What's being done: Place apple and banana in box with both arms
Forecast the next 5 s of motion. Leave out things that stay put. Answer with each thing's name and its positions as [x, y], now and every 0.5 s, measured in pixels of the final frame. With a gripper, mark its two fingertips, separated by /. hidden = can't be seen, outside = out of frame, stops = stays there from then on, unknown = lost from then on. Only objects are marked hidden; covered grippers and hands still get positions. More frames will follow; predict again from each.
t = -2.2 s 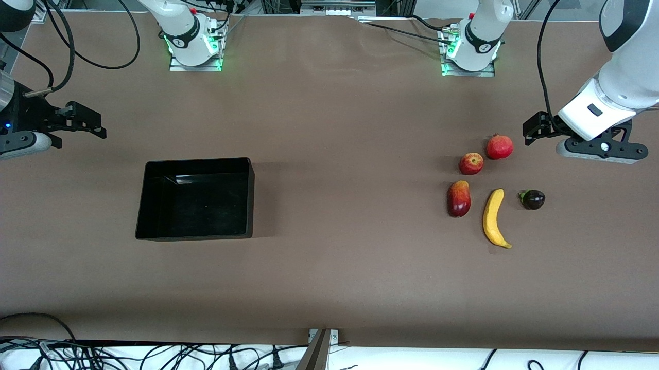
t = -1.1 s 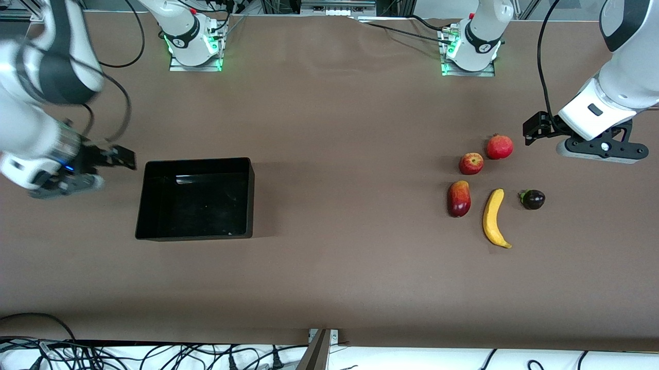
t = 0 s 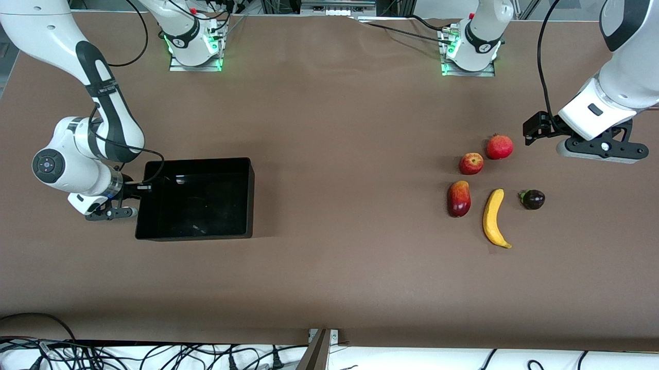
black box: [196, 198] [234, 192] [272, 186] [320, 187] [368, 188] [397, 189] stops
robot's left gripper: [528, 142]/[570, 146] [528, 142]/[570, 146] [528, 142]/[570, 146] [528, 142]/[570, 146] [528, 142]/[570, 146] [528, 142]/[570, 146] [528, 142]/[569, 146] [512, 129]/[550, 134] [475, 159]/[507, 165] [461, 167]/[489, 174] [461, 162]/[487, 168]
robot's right gripper: [139, 196]/[155, 194] [147, 194]/[148, 194] [215, 189]/[216, 188] [311, 173]/[312, 173] [341, 175]/[343, 175] [344, 178]/[345, 178] [336, 182]/[351, 181] [272, 197]/[305, 194] [167, 179]/[205, 174] [122, 143]/[160, 140] [109, 141]/[148, 137]

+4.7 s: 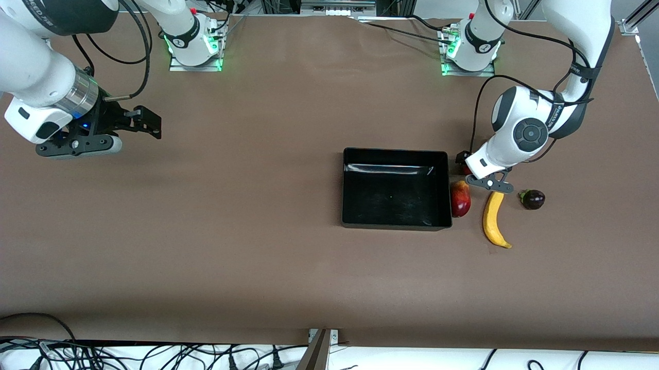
red apple: [472, 163] hidden hidden hidden [415, 166] [412, 168] [409, 171] stops
yellow banana: [495, 219] [495, 219] [495, 219] [495, 219] [495, 219] [495, 219] [495, 219] [495, 219] [495, 219] [498, 217] [471, 207]
robot's left gripper: [461, 165]/[489, 171] [459, 161]/[485, 167] [461, 164]/[479, 168] [465, 161]/[485, 164] [409, 167]/[428, 168] [397, 172]/[417, 173] [417, 181]/[448, 182] [484, 204]/[514, 211] [476, 214]/[501, 222] [483, 218]/[492, 221] [477, 201]/[488, 205]
robot's right gripper: [119, 140]/[158, 135] [106, 143]/[145, 138] [101, 147]/[141, 143] [94, 149]/[135, 145] [92, 152]/[134, 148] stops

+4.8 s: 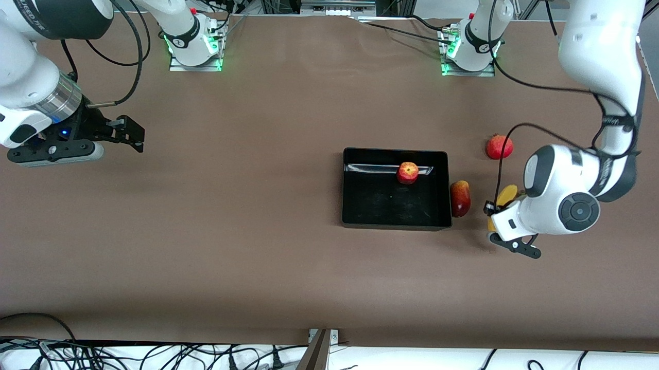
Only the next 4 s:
yellow banana: [501, 215] [437, 198] [394, 191] [382, 193] stops
robot's left gripper: [489, 214]/[500, 218] [425, 187]/[436, 190] [378, 195]/[389, 196] [368, 198]/[378, 199] [366, 196]/[388, 197] [421, 186]/[457, 185] [450, 173]/[487, 173] [470, 159]/[510, 161] [493, 144]/[534, 149]

